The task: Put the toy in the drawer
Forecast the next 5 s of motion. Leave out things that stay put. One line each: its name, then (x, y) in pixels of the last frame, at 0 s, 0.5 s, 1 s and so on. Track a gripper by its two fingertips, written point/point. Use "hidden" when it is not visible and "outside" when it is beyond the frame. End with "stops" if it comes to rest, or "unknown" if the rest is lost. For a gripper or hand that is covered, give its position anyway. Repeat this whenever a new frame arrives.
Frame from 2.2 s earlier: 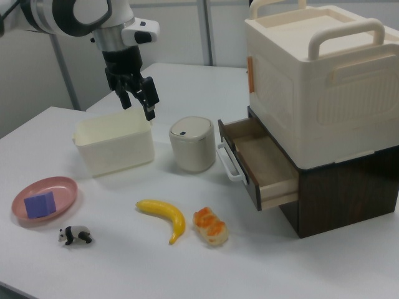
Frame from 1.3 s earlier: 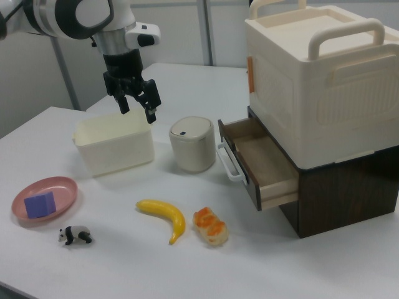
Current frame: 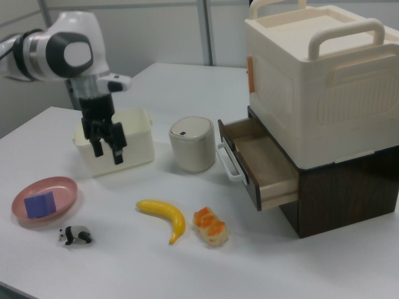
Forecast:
panda toy: (75, 235) (74, 237) (73, 239) (73, 241) (74, 243) (75, 244) (82, 238) (116, 199) (150, 160) (187, 124) (232, 107)
gripper: (120, 163)/(101, 156) (97, 198)/(89, 191) (83, 225)/(75, 220) (79, 239)/(70, 236) (80, 233)/(70, 231) (78, 241)/(69, 239) (76, 242)/(71, 241) (90, 222)/(87, 221) (135, 160)/(132, 156) (185, 125)/(182, 120) (230, 109)/(227, 102)

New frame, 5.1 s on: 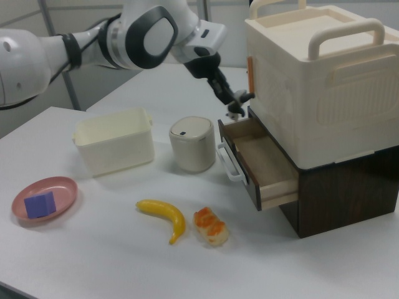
panda toy: (239, 104) (246, 129) (254, 153) stops
gripper: (237, 108)/(234, 101) (264, 116)/(261, 110) (267, 125)/(263, 118) (269, 128)/(261, 111) (264, 125)/(257, 107) (193, 115)/(181, 100) (157, 106)/(139, 92) (152, 105)/(134, 93) (147, 110)/(124, 100) (151, 116)/(128, 106) (152, 115)/(128, 106)

